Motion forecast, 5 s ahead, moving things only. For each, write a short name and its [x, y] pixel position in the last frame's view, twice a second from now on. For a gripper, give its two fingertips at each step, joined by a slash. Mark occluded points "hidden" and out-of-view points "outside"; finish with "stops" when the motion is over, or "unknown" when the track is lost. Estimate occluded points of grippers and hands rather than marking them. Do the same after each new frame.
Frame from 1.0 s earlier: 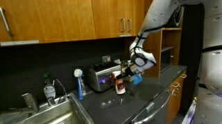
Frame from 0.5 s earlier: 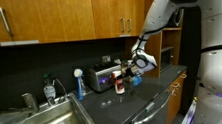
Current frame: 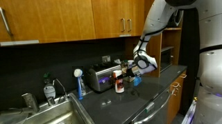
white and red canister: [119, 81] [119, 81] [120, 81] [121, 81] [121, 80] [122, 80] [123, 79] [124, 79] stops
gripper: [119, 78]/[115, 80] [121, 82]/[117, 84] [121, 82]/[117, 84] [123, 80]/[118, 82] [125, 77]/[120, 78] [125, 77]/[120, 78] [125, 77]/[120, 78] [128, 77]/[123, 78] [133, 77]/[127, 77] [139, 76]/[133, 76] [143, 78]/[136, 76]

